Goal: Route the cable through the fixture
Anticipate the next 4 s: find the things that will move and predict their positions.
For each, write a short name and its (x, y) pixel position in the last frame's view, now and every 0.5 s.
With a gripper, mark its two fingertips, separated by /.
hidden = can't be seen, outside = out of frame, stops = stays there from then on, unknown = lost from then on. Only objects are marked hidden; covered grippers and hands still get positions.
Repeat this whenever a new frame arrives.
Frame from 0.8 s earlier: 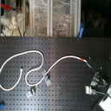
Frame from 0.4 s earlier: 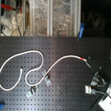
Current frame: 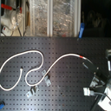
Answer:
white cable with red marker: (40, 67) (39, 66) (38, 65) (38, 64) (38, 64) (38, 64) (37, 63) (37, 64) (37, 65)
robot's right gripper: (100, 81)/(100, 80) (97, 79)/(97, 78) (92, 77)/(92, 76) (89, 77)/(90, 76) (89, 76)/(89, 74) (87, 74)/(88, 73) (86, 74)/(86, 73) (83, 77)/(84, 76) (86, 79)/(87, 78)

